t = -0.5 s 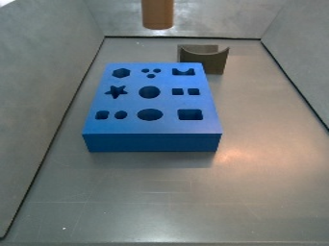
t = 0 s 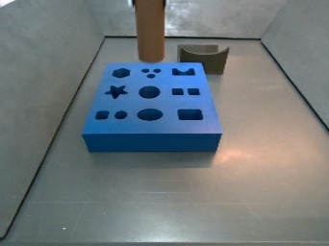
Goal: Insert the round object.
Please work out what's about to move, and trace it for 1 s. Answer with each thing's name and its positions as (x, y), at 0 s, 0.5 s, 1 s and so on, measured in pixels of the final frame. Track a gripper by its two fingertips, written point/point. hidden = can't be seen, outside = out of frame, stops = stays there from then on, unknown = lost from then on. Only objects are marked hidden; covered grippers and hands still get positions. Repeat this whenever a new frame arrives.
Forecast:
brown cylinder: (151, 27) (150, 50) (149, 67)
robot gripper: (132, 6)/(166, 7) (135, 41)/(164, 41) (134, 59)/(161, 59)

